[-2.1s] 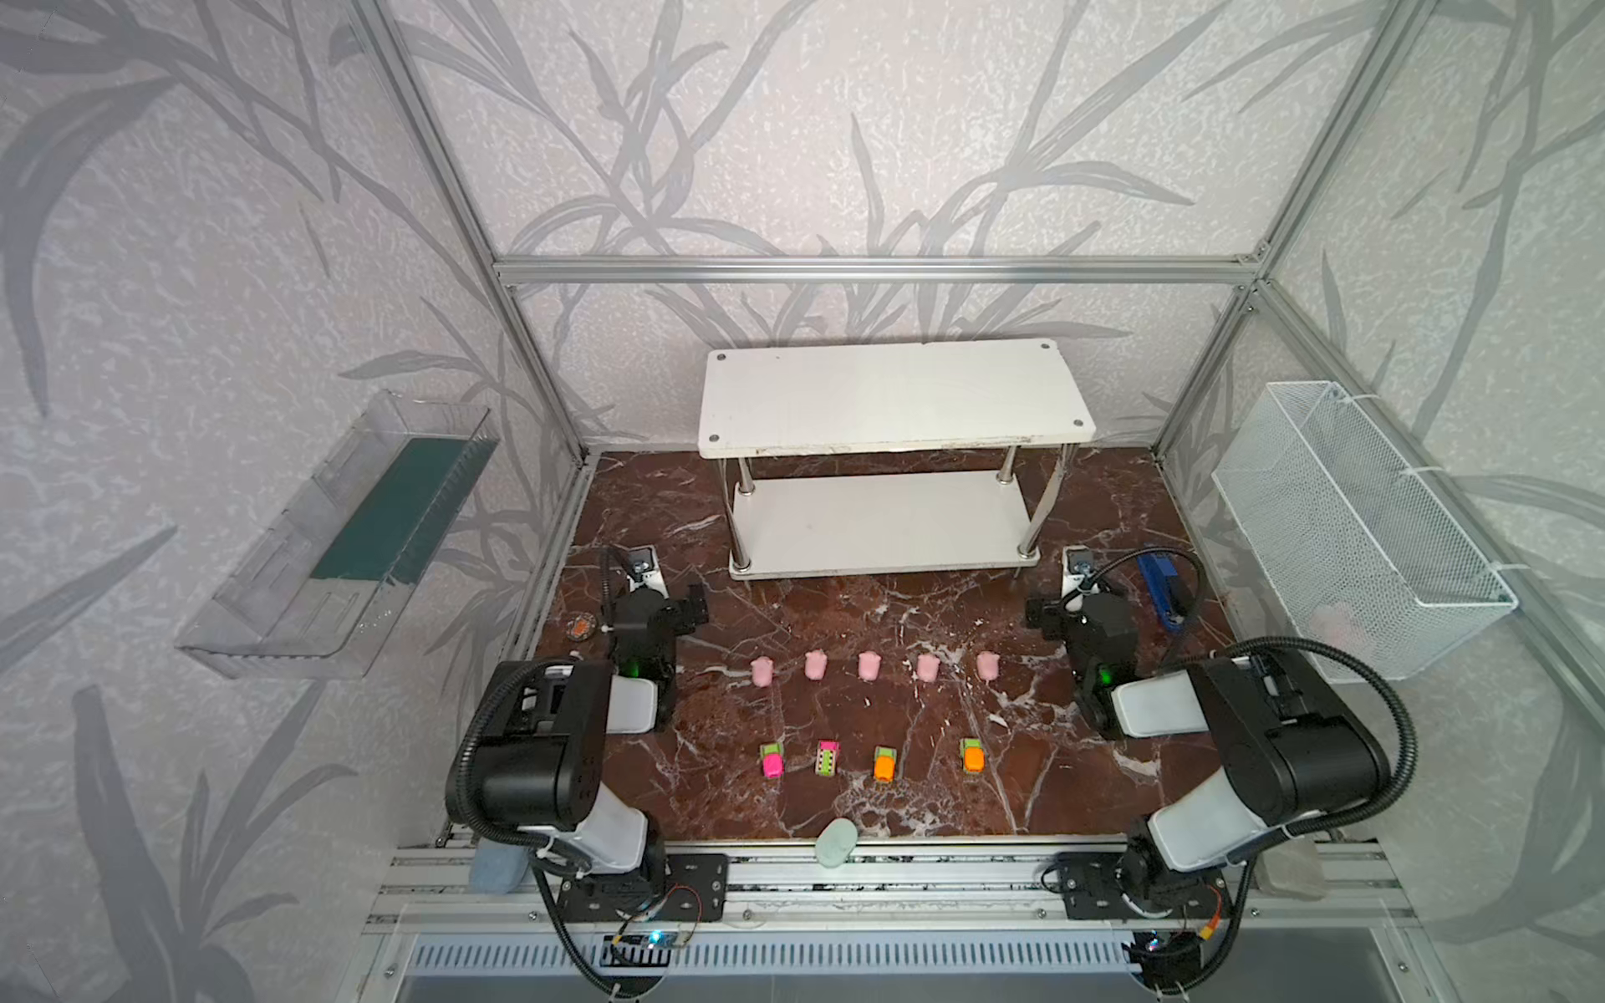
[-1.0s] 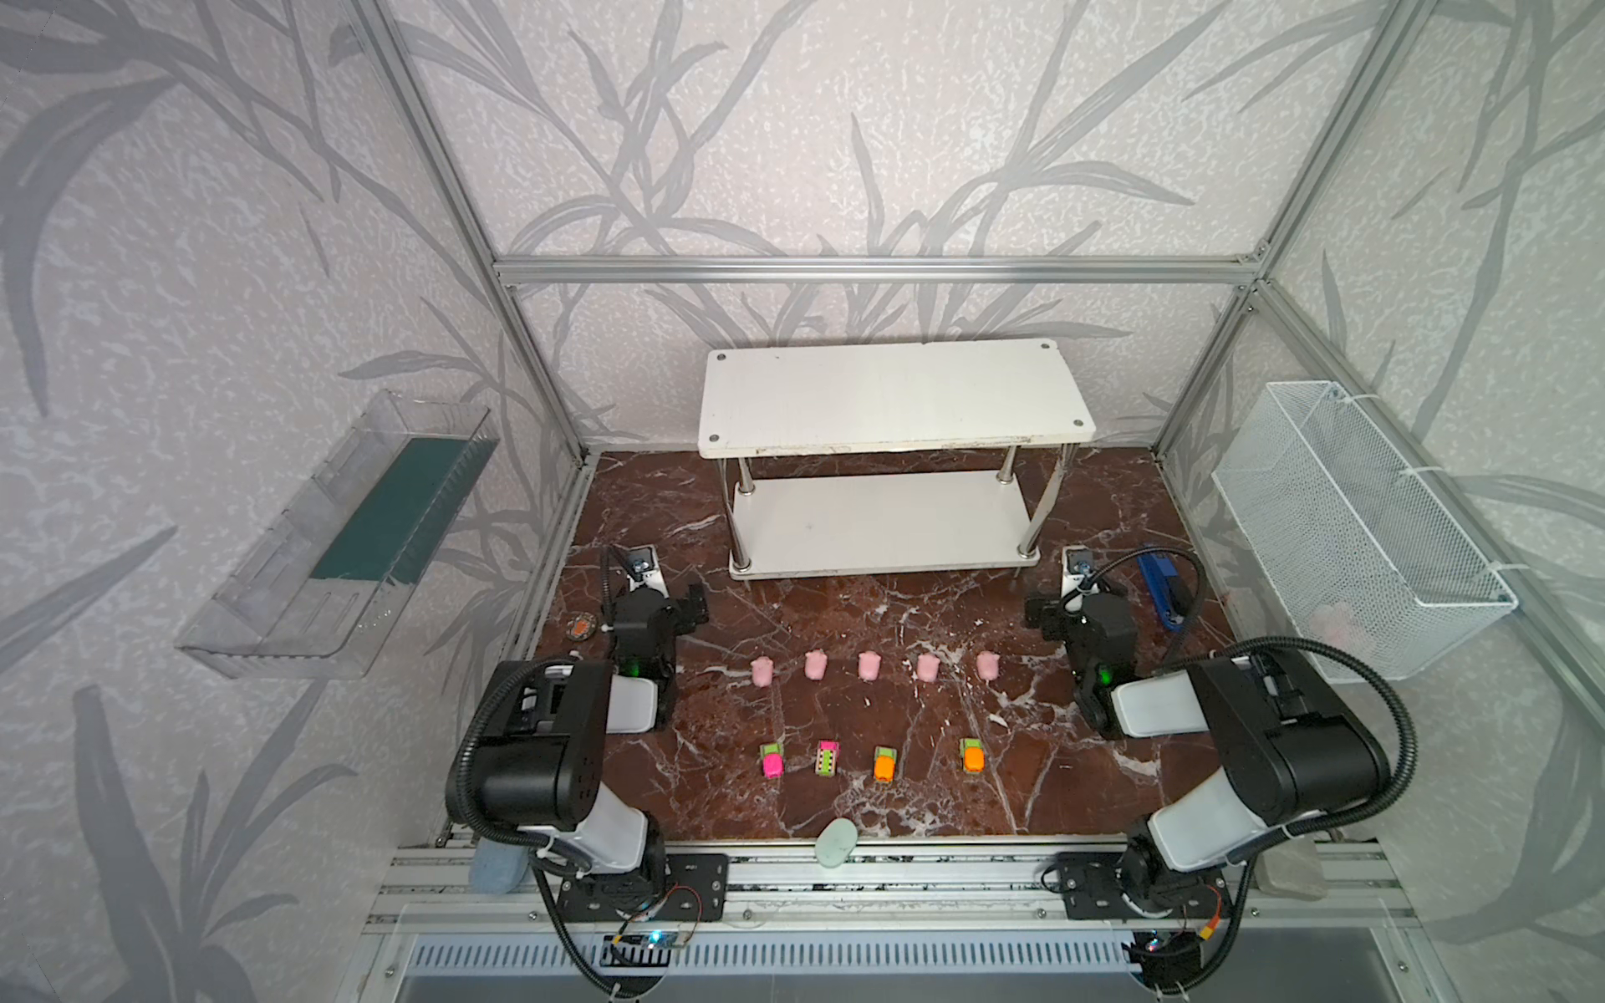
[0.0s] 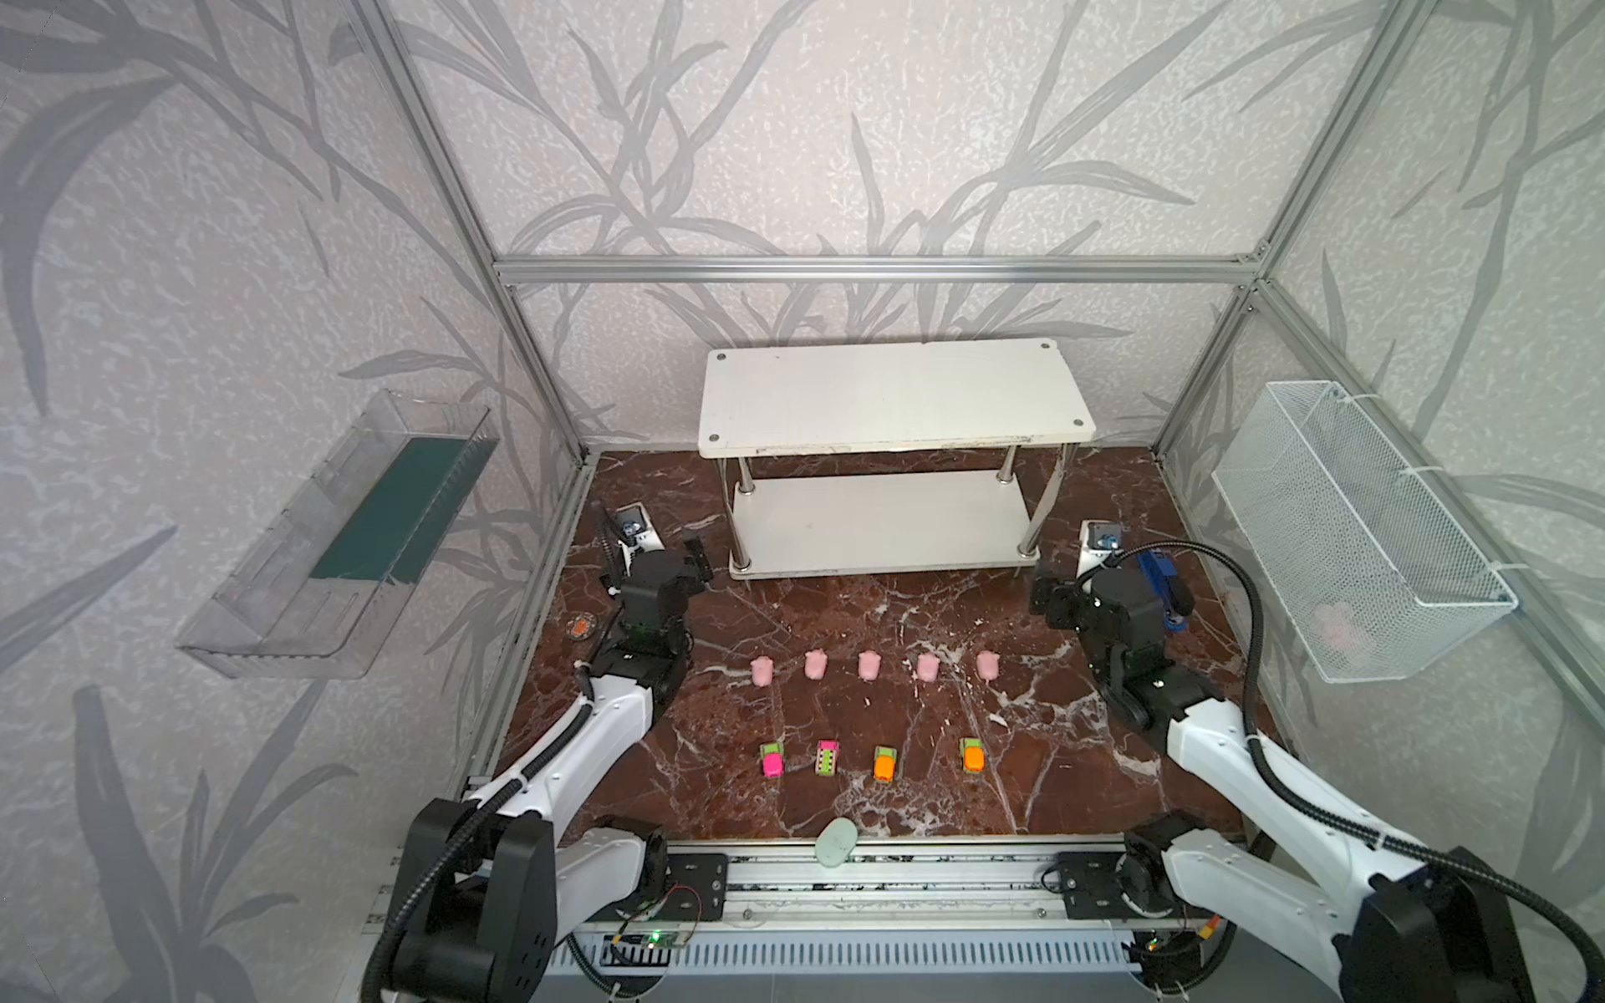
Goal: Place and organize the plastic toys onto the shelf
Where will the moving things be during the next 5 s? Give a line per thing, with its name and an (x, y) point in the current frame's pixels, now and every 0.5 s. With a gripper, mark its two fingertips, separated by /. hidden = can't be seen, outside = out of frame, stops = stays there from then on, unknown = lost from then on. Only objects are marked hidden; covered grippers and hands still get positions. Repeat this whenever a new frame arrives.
robot's left gripper: (624, 551)/(681, 532) (621, 565)/(675, 542) (622, 572)/(675, 548) (625, 575)/(677, 551) (627, 577)/(679, 554) (629, 578)/(680, 555) stops
robot's right gripper: (1040, 562)/(1105, 565) (998, 646)/(1056, 642) (975, 708)/(1030, 700) (962, 749)/(1008, 739) (960, 760)/(999, 751) (960, 764)/(987, 757) (965, 760)/(982, 756) (965, 669)/(982, 666) (964, 562)/(981, 561) (964, 538)/(979, 536) (969, 524)/(984, 523)

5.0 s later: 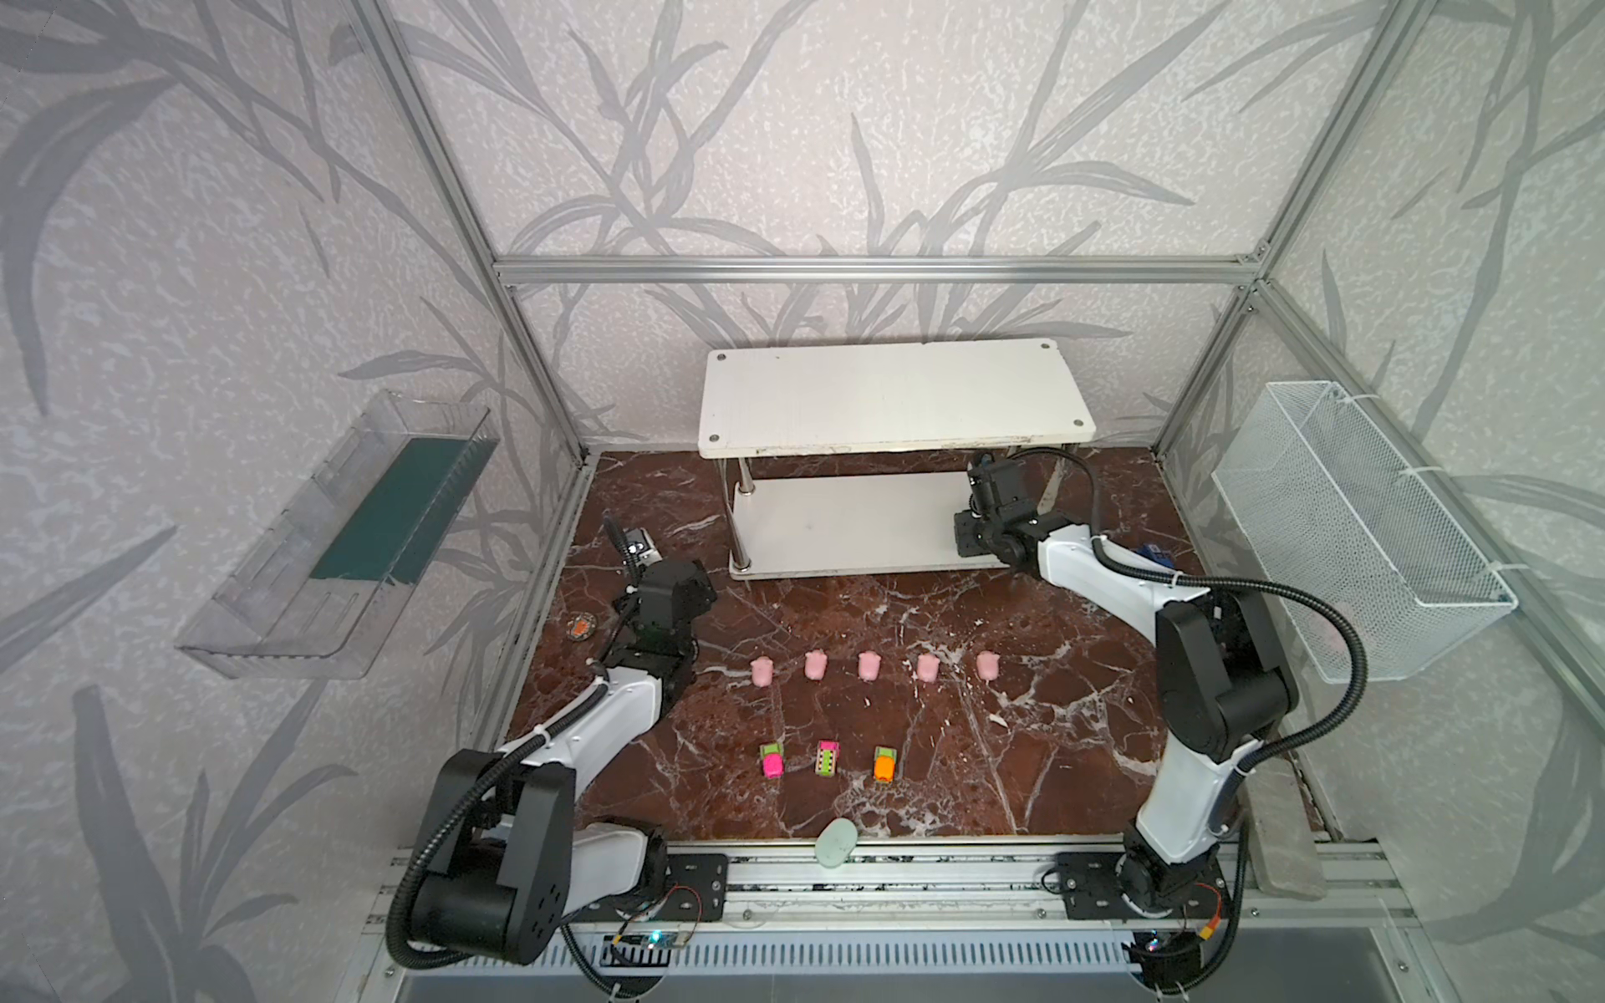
robot's right gripper: (969, 525)/(984, 523) (970, 530)/(985, 528) (969, 533)/(988, 531) (966, 533)/(997, 529) (972, 538)/(1005, 537) (917, 658)/(955, 649) (876, 724)/(911, 716) (873, 772)/(908, 759) (866, 777)/(898, 764) (878, 772)/(896, 764) (892, 768)/(908, 761)

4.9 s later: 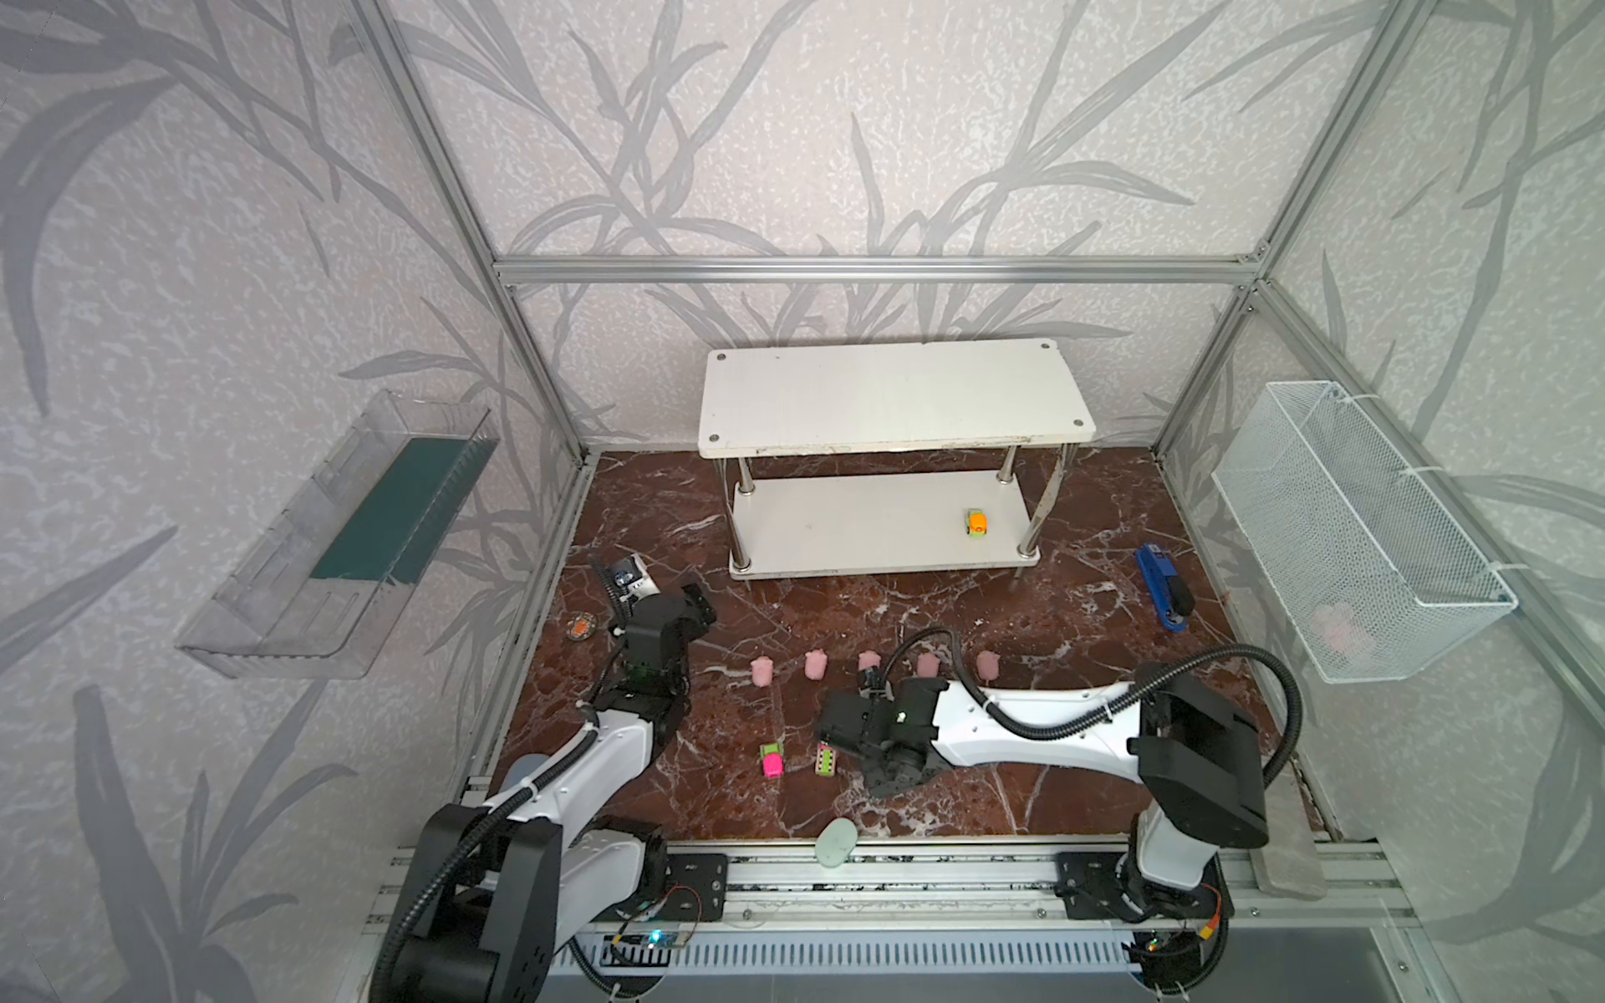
robot's left gripper: (640, 602)/(689, 579) (640, 603)/(689, 579) (640, 603)/(689, 580) (640, 605)/(690, 583) (642, 604)/(692, 581) (644, 604)/(693, 582) (644, 605)/(693, 582) (644, 603)/(693, 580) (643, 603)/(692, 580) (680, 640)/(726, 620) (727, 731)/(778, 726)
robot's right gripper: (888, 771)/(905, 765) (905, 726)/(921, 720) (927, 582)/(945, 580) (928, 550)/(943, 548) (922, 532)/(937, 530) (925, 532)/(940, 530) (924, 536)/(942, 534) (922, 537)/(945, 534) (930, 571)/(955, 568) (928, 655)/(964, 645) (928, 653)/(972, 644)

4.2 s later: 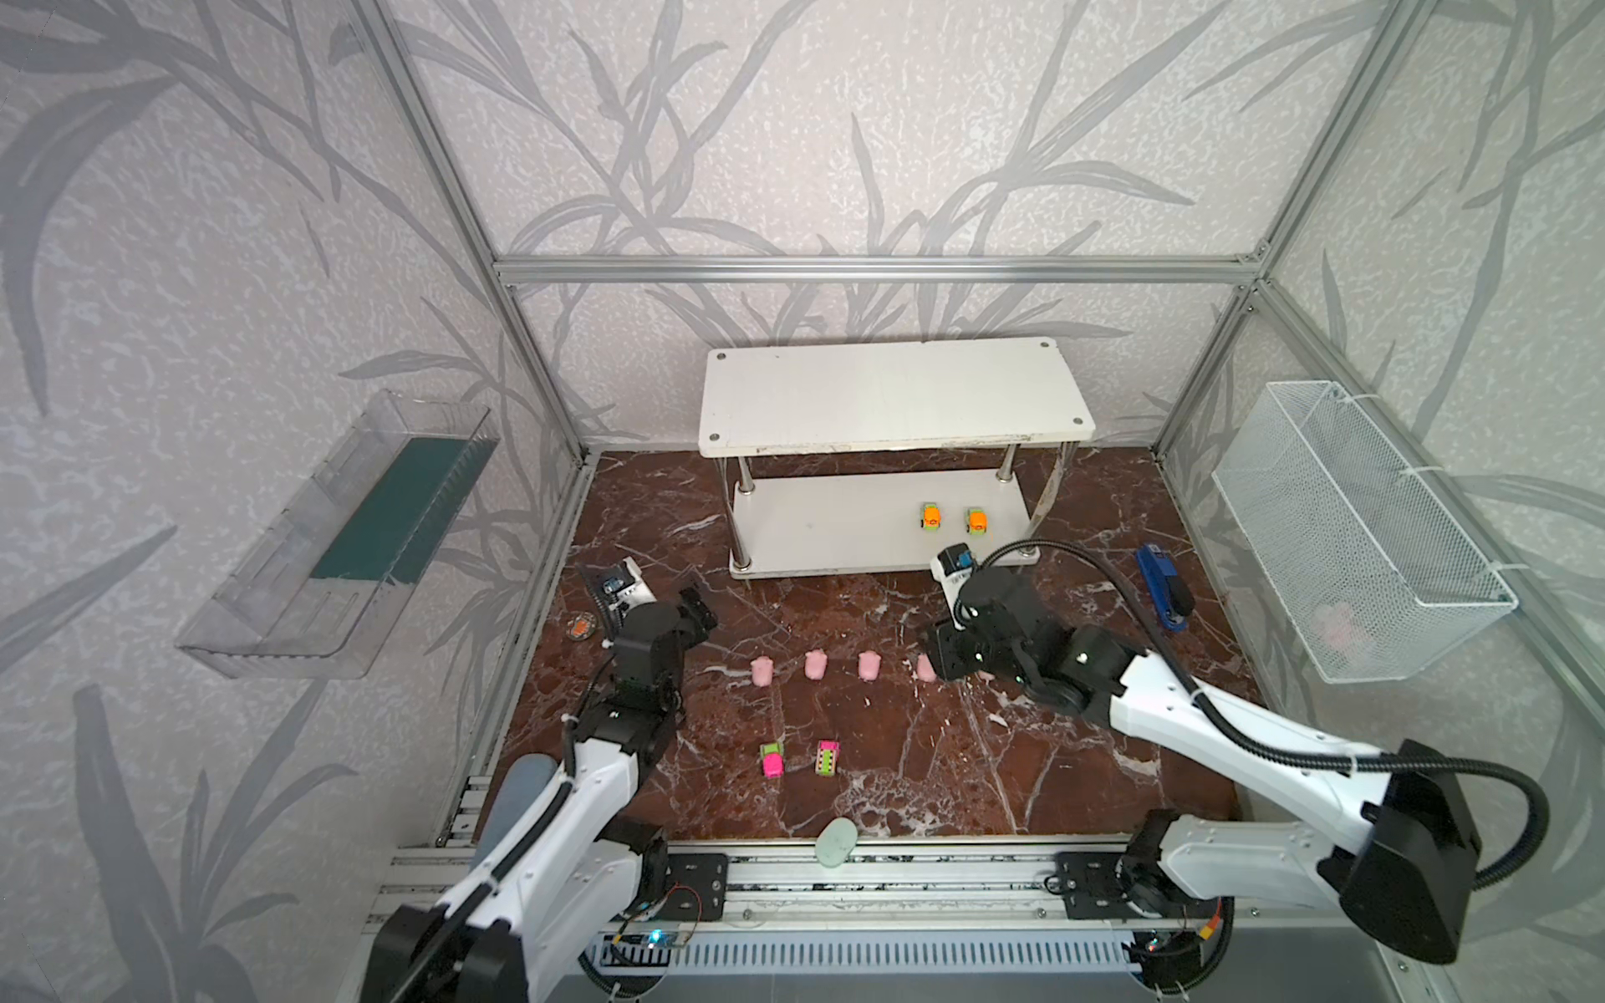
robot's left gripper: (644, 605)/(693, 580) (704, 690)/(752, 676) (745, 757)/(798, 757) (747, 765)/(792, 759) (753, 768)/(789, 764) (754, 762)/(784, 757) (758, 760)/(785, 755) (764, 761)/(780, 758) (762, 742)/(778, 739) (798, 645)/(815, 643) (859, 577)/(874, 577)
robot's right gripper: (916, 631)/(942, 622) (924, 653)/(968, 642) (933, 653)/(975, 646) (940, 658)/(981, 653) (936, 659)/(976, 655) (938, 661)/(978, 658) (937, 661)/(977, 659) (937, 661)/(976, 659) (938, 660)/(977, 658) (944, 655)/(983, 654) (974, 633)/(1014, 634)

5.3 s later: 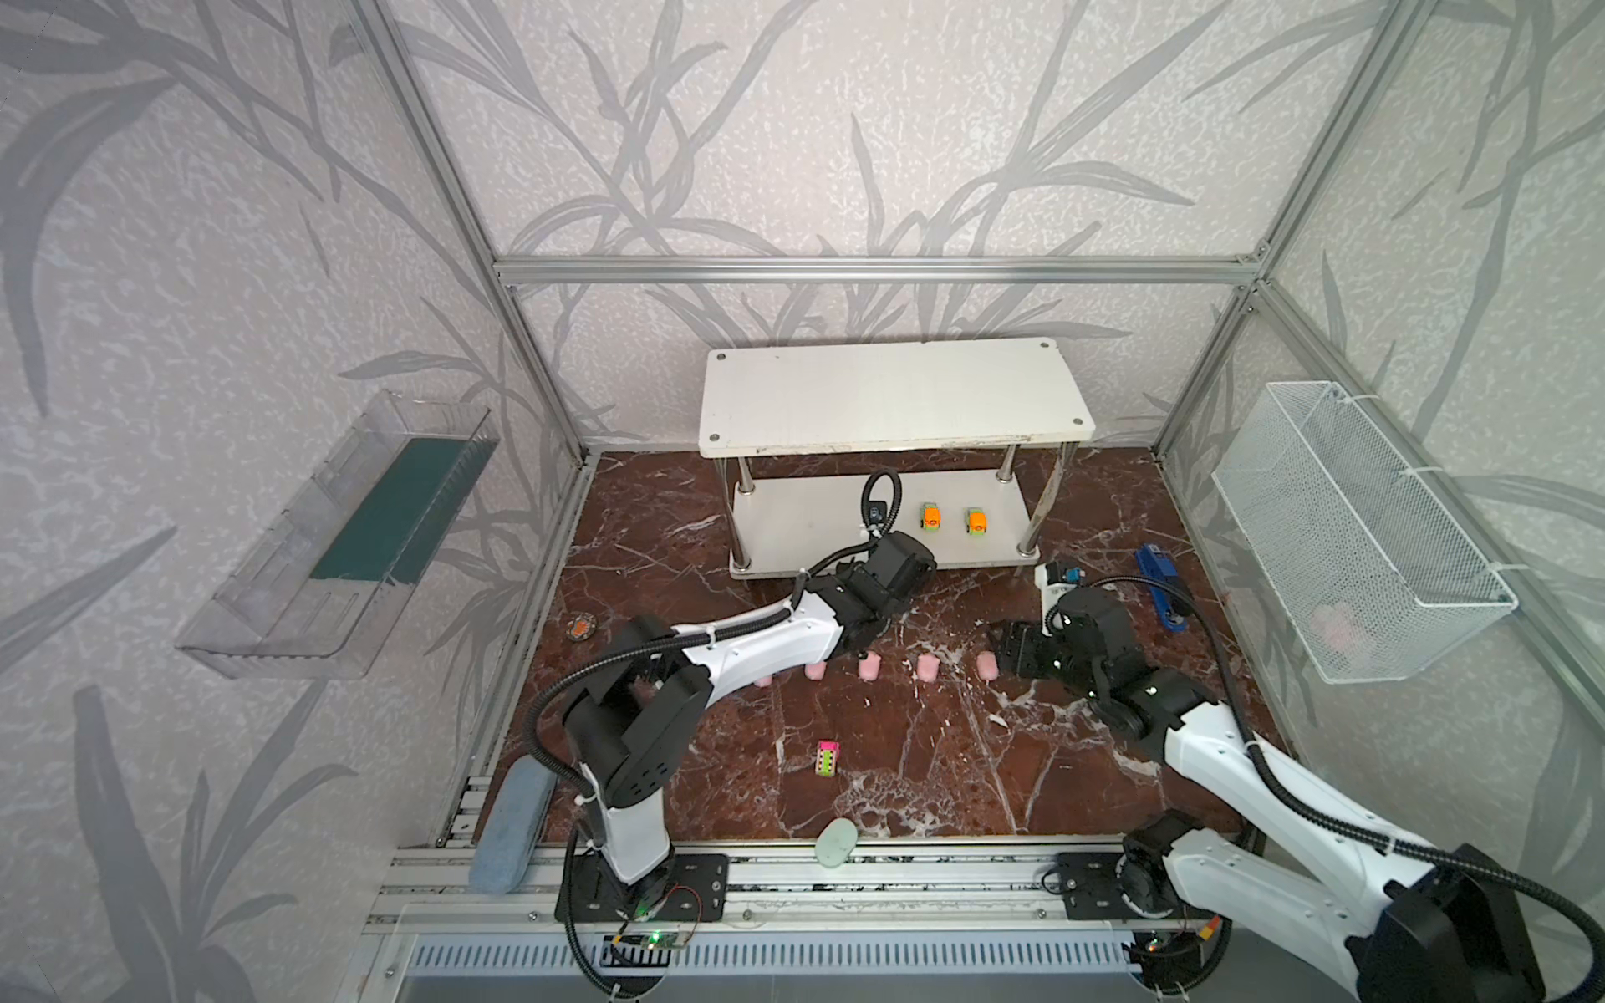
robot's left gripper: (871, 564)/(885, 565) (871, 534)/(885, 534) (865, 533)/(879, 533) (859, 531)/(873, 531) (849, 529)/(875, 528) (842, 534)/(877, 531) (835, 550)/(872, 545) (829, 606)/(872, 606) (803, 722)/(847, 730) (805, 750)/(845, 758) (813, 758)/(840, 763)

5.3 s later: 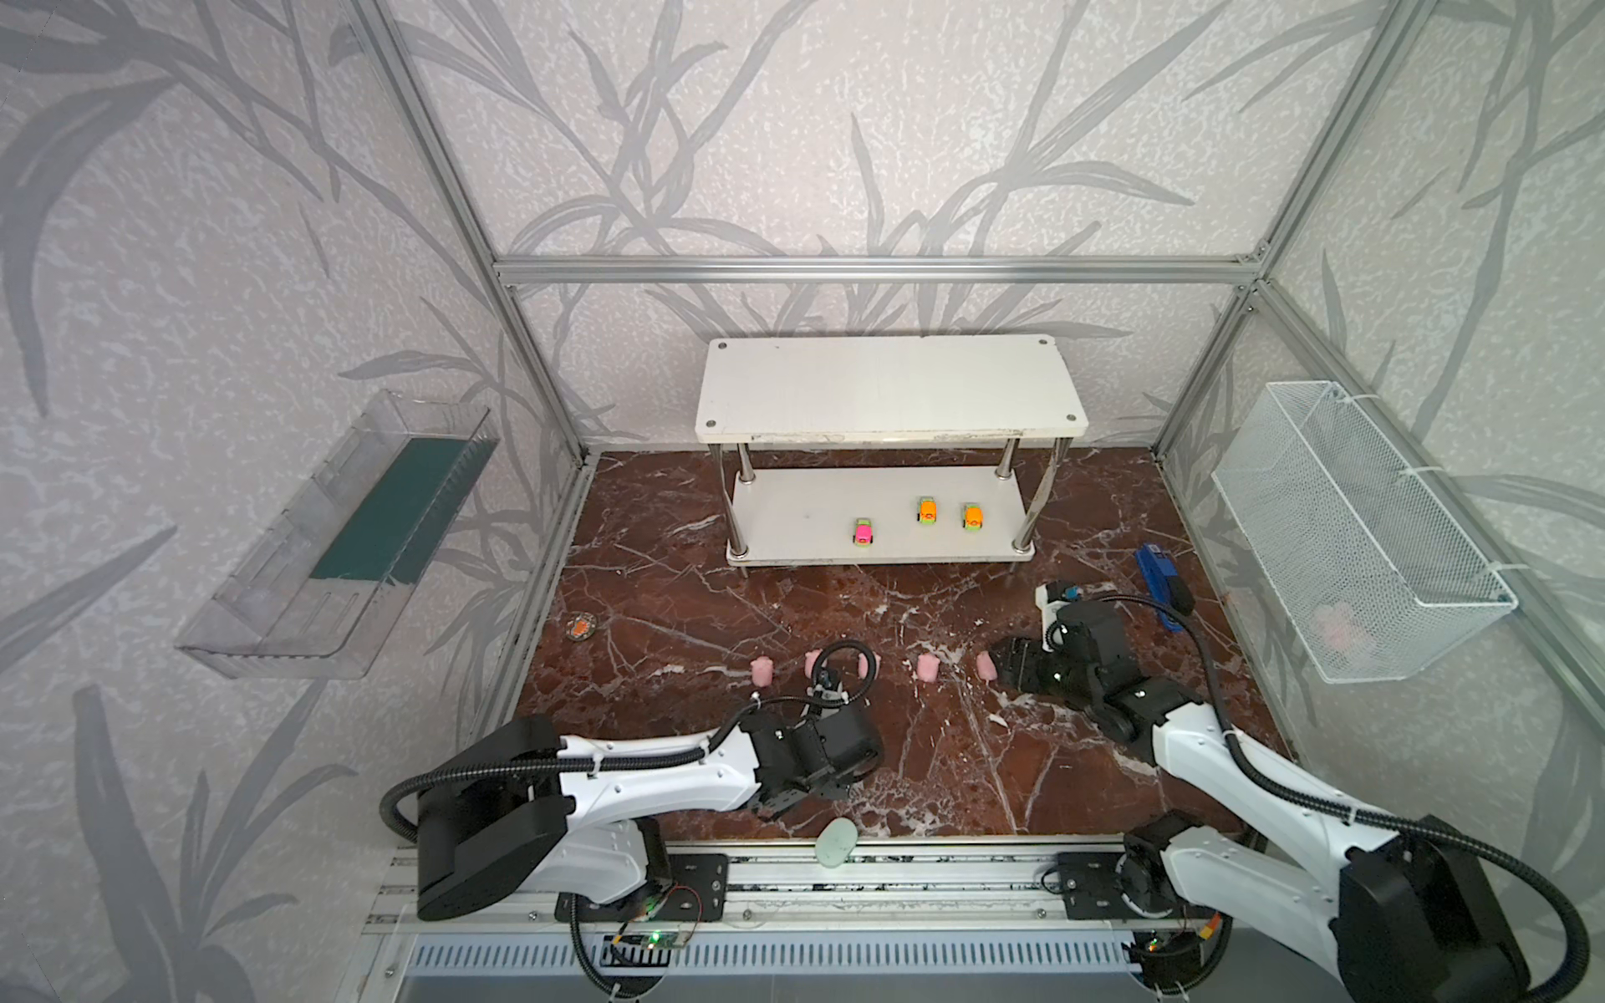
robot's left gripper: (816, 759)/(837, 763) (817, 751)/(832, 754) (806, 637)/(820, 637) (807, 567)/(820, 567) (803, 542)/(816, 541) (797, 538)/(810, 537) (789, 533)/(815, 531) stops

